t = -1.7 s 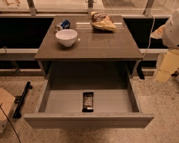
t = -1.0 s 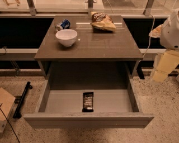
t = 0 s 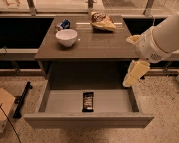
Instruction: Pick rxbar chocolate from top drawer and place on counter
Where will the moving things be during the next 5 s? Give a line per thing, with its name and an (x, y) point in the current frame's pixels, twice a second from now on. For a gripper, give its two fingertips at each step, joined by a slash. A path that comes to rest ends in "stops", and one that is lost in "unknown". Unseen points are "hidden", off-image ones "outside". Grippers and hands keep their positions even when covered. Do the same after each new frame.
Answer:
robot gripper with yellow fingers: (127, 40)/(126, 85) (122, 43)/(122, 88) (114, 49)/(115, 91) (106, 56)/(106, 96) (98, 64)/(97, 100) (96, 68)/(95, 102) (95, 72)/(92, 104) (93, 76)/(90, 106) (89, 79)/(87, 108) (86, 83)/(84, 111) (84, 86)/(83, 113)

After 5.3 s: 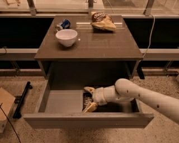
black rxbar chocolate bar: (88, 103) (88, 102) (89, 101) (89, 101) (89, 101) (96, 87) (105, 75) (112, 59) (116, 48) (117, 42) (114, 39)
robot gripper with yellow fingers: (84, 88)/(83, 113) (85, 90)/(81, 109) (84, 92)/(82, 106) (84, 92)/(82, 106) (84, 92)/(82, 106) (91, 79)/(89, 93) (99, 66)/(96, 82) (107, 51)/(102, 65) (111, 39)/(105, 52) (113, 32)/(105, 42) (112, 31)/(104, 39)

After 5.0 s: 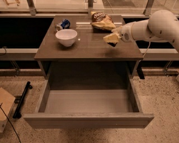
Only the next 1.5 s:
black rxbar chocolate bar: (114, 39) (113, 40) (111, 40) (109, 46)
robot gripper with yellow fingers: (112, 31)/(104, 39) (111, 31)/(103, 39) (110, 32)/(102, 39) (113, 29)/(99, 43)

